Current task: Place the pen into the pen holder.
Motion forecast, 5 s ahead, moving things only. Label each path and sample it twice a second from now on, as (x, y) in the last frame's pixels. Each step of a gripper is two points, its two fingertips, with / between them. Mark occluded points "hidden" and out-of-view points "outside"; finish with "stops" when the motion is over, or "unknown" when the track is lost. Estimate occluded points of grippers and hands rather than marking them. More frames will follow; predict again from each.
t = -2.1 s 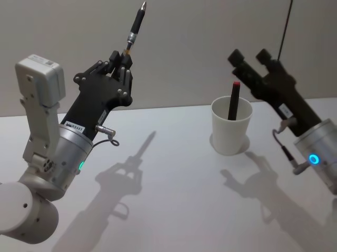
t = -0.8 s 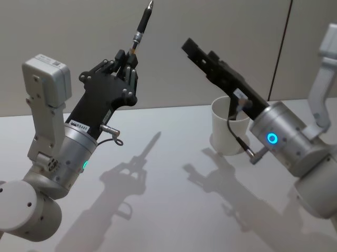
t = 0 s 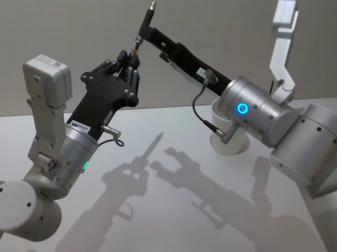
black pen with silver tip: (138, 41) (150, 50) (146, 54) (142, 55) (141, 55) (142, 56) (142, 56) (143, 55) (143, 55) (145, 50) (148, 44)
robot's left gripper: (128, 56)/(136, 59) (138, 63)/(146, 66) (134, 66)/(142, 69) (129, 67)/(137, 70) (129, 68)/(136, 72) (130, 69)/(137, 72) (131, 69)/(138, 73) (131, 69)/(138, 72) (131, 69)/(138, 72) (128, 67)/(143, 73) (120, 62)/(152, 77)
robot's right gripper: (144, 28)/(164, 49) (134, 28)/(155, 49) (136, 36)/(157, 55) (134, 38)/(155, 55) (132, 37)/(152, 55) (130, 37)/(150, 55) (131, 39)/(147, 53) (136, 44)/(143, 50) (139, 46)/(142, 49) (139, 46)/(142, 49) (147, 33)/(150, 35)

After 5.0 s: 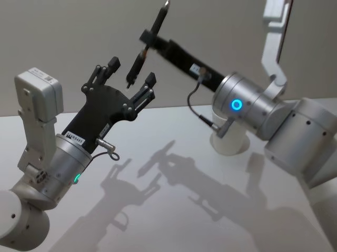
black pen with silver tip: (148, 44) (189, 16) (228, 12) (252, 24) (265, 45) (257, 60) (240, 40) (232, 47) (227, 62) (224, 80) (230, 109)
robot's right gripper: (147, 33)/(150, 35) (187, 3)/(191, 6) outside/(231, 0) (250, 12)/(255, 12) (264, 38)/(270, 36) (251, 59)/(256, 56) (232, 33)/(237, 30) (231, 17)/(236, 15) (224, 47)/(229, 44) (217, 73)/(222, 71) (211, 81)/(224, 75)

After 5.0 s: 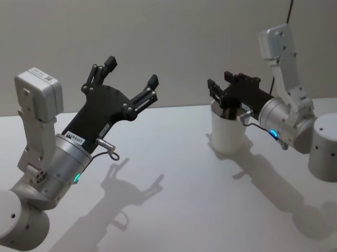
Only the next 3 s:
robot's left gripper: (116, 61)/(155, 79) (116, 61)/(155, 79) (116, 61)/(155, 79) (121, 65)/(159, 83) (137, 85)/(172, 102) (140, 89)/(174, 106) (140, 88)/(173, 106)
robot's right gripper: (211, 81)/(224, 75) (209, 78)/(237, 64) (249, 39)/(288, 25) outside (311, 13)/outside (277, 79)/(316, 68) (259, 116)/(295, 105)

